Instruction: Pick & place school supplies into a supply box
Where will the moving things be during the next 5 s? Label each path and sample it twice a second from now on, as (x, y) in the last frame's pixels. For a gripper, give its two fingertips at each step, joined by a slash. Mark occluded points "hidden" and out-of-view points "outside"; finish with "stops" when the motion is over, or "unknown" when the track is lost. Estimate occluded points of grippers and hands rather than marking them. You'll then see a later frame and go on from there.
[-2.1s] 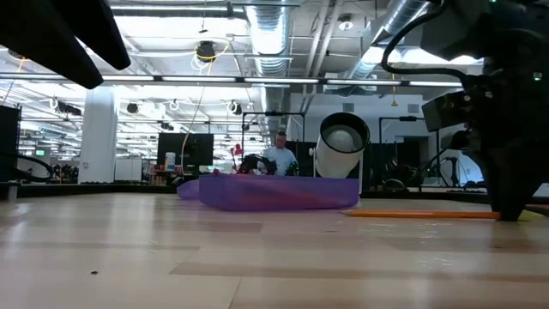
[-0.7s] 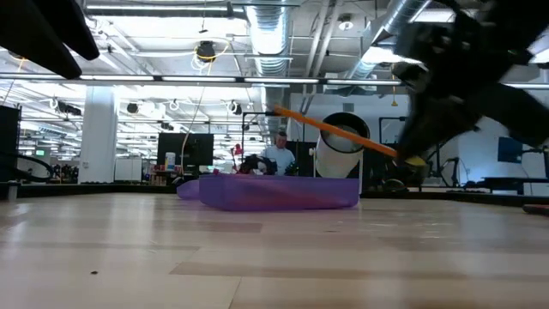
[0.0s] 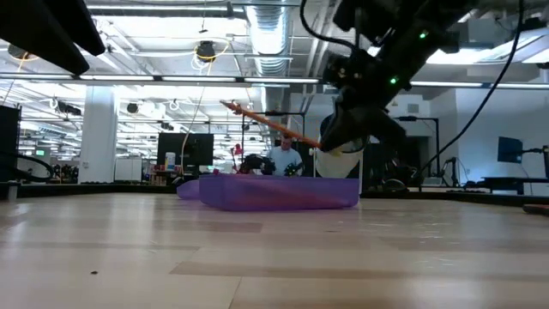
orange pencil: (282, 129) (283, 158) (284, 183) (285, 192) stops
red and black scissors: (542, 210) (542, 210) (542, 210) (542, 210) (542, 210) (542, 210) (536, 214) (525, 220) (519, 223) stops
robot's left gripper: (100, 51)/(84, 68) (100, 51)/(83, 69) (104, 48)/(88, 66) (106, 47)/(90, 65) (112, 42)/(98, 60) (119, 38)/(107, 55) (122, 35)/(111, 52) (123, 35)/(112, 52) (122, 36)/(111, 52) (121, 36)/(110, 52) (125, 36)/(115, 53)
robot's right gripper: (321, 148)/(321, 148) (322, 179)/(322, 179) (328, 182)/(326, 178) (334, 143)/(330, 138) (470, 119)/(460, 116) outside outside outside (504, 171)/(493, 169) (532, 201)/(517, 197) (547, 208)/(522, 201)

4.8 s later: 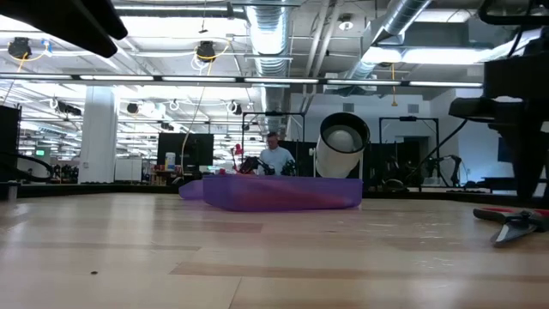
red and black scissors: (519, 223) (519, 223) (518, 222) (525, 222) (532, 221) (532, 221) (530, 221) (525, 221) (506, 218) (472, 206) (422, 185)
robot's left gripper: (122, 35)/(111, 51) (126, 36)/(115, 53) (125, 36)/(114, 53) (126, 35)/(116, 52) (133, 34)/(124, 51) (132, 38)/(123, 55) (132, 39)/(123, 56) (131, 39)/(122, 57) (127, 45)/(118, 62) (71, 50)/(51, 65) (105, 44)/(92, 59)
robot's right gripper: outside/(530, 203) (547, 209)/(510, 199) (538, 213)/(493, 201) outside/(509, 202) outside/(515, 188) outside/(540, 205) outside/(531, 207) outside outside outside/(537, 226) (455, 200)/(444, 195)

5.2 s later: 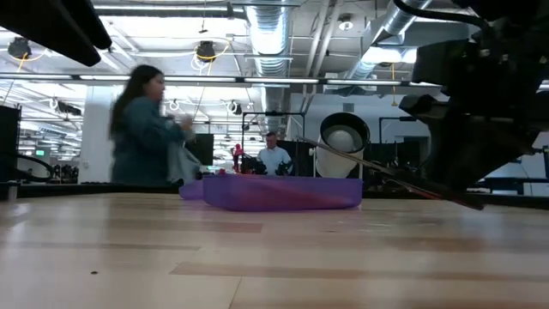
red and black scissors: (397, 174) (391, 172) (354, 151) (316, 130) (301, 141) (291, 160) (289, 184) (289, 189) stops
robot's left gripper: (107, 44)/(94, 60) (114, 38)/(103, 54) (119, 34)/(109, 50) (119, 34)/(109, 50) (123, 30)/(114, 46) (122, 33)/(113, 50) (123, 33)/(113, 50) (128, 28)/(119, 45) (140, 26)/(134, 43) (154, 25)/(152, 41) (159, 25)/(158, 40)
robot's right gripper: (440, 197)/(431, 192) (437, 195)/(428, 190) (405, 176)/(396, 172) (352, 151)/(348, 147) (324, 143)/(321, 139) (320, 172)/(317, 167) (325, 173)/(318, 164) (313, 148)/(307, 136) (260, 110)/(260, 110) (272, 115)/(272, 115) (270, 148)/(270, 148)

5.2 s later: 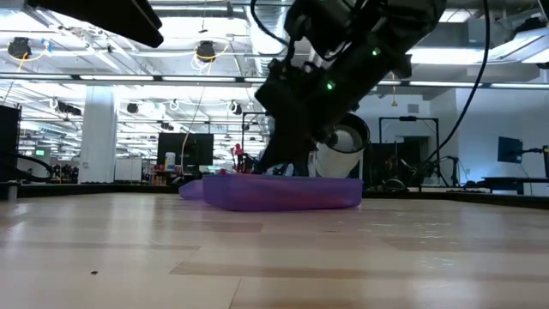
orange pencil: (285, 192) (285, 192) (290, 179) hidden hidden hidden hidden hidden hidden hidden hidden
red and black scissors: (289, 189) (289, 191) (298, 170) hidden hidden hidden hidden hidden hidden hidden hidden
purple supply box with hinged lid: (273, 192) (273, 192) (268, 156) (250, 194) (250, 194) (250, 194) (250, 194) (253, 195) (272, 197) (276, 197) (276, 197)
robot's left gripper: (157, 26)/(157, 41) (158, 25)/(158, 40) (161, 25)/(160, 41) (172, 33)/(173, 50) (170, 35)/(171, 52) (171, 35)/(171, 52) (171, 34)/(172, 51) (171, 35)/(171, 52) (171, 35)/(171, 52) (170, 36)/(170, 54) (139, 96)/(140, 117)
robot's right gripper: (261, 164)/(261, 164) (260, 177)/(260, 177) (289, 195)/(289, 195) (292, 139)/(292, 139) (275, 171)/(275, 171) (272, 170)/(273, 170) (265, 180)/(271, 180) (274, 198)/(278, 197) (299, 215)/(297, 211) (308, 160)/(305, 160) (405, 139)/(395, 139)

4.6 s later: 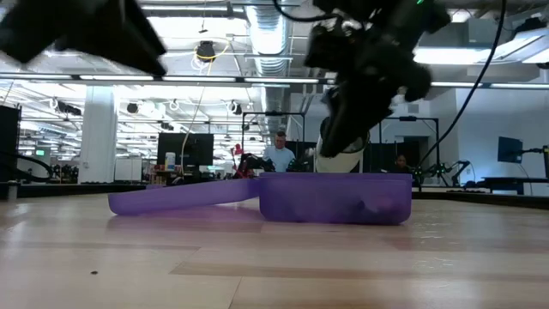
purple supply box with hinged lid: (276, 197) (276, 197) (276, 197) (276, 197) (276, 197) (276, 197) (276, 197) (276, 197) (274, 197) (281, 196) (291, 195)
robot's left gripper: (164, 48)/(163, 68) (141, 91)/(143, 111) (158, 79)/(153, 103) (139, 79)/(132, 91) (131, 140)/(122, 145) (130, 175)/(119, 182) (140, 197)/(130, 204) (156, 200)/(146, 207) (162, 197)/(152, 203) (166, 194)/(155, 199) (174, 186)/(163, 191)
robot's right gripper: (325, 156)/(320, 156) (412, 138)/(401, 139) (425, 195)/(416, 190) (424, 197)/(415, 193) (406, 192)/(398, 188) (406, 199)/(398, 194) (401, 205)/(394, 201) (389, 200)/(383, 197) (384, 198)/(378, 194) (387, 199)/(380, 195) (394, 202)/(387, 198)

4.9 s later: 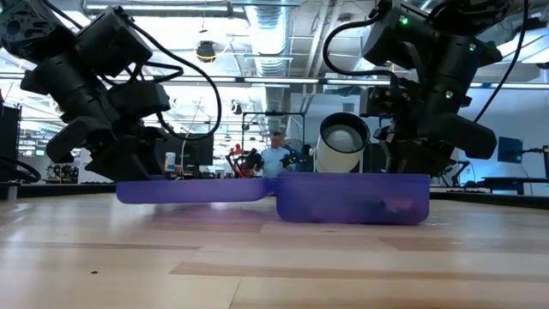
purple supply box with hinged lid: (290, 196) (296, 190) (302, 185) (311, 177) (310, 166) (297, 160) (303, 159) (320, 169) (326, 187) (324, 186) (322, 185)
robot's left gripper: (171, 189)/(160, 194) (178, 180)/(167, 184) (181, 154)/(171, 156) (194, 138)/(185, 139) (216, 100)/(209, 99) (217, 102)/(210, 101) (223, 94)/(216, 92) (288, 110)/(282, 110) (285, 127)/(277, 128) (249, 164)/(239, 165) (252, 118)/(241, 115)
robot's right gripper: (393, 202)/(385, 198) (398, 204)/(390, 200) (399, 204)/(391, 200) (397, 204)/(390, 200) (392, 202)/(385, 198) (373, 192)/(367, 189) (373, 193)/(368, 190) (379, 196)/(373, 193) (401, 204)/(394, 200) (394, 141)/(389, 141) (354, 163)/(349, 161)

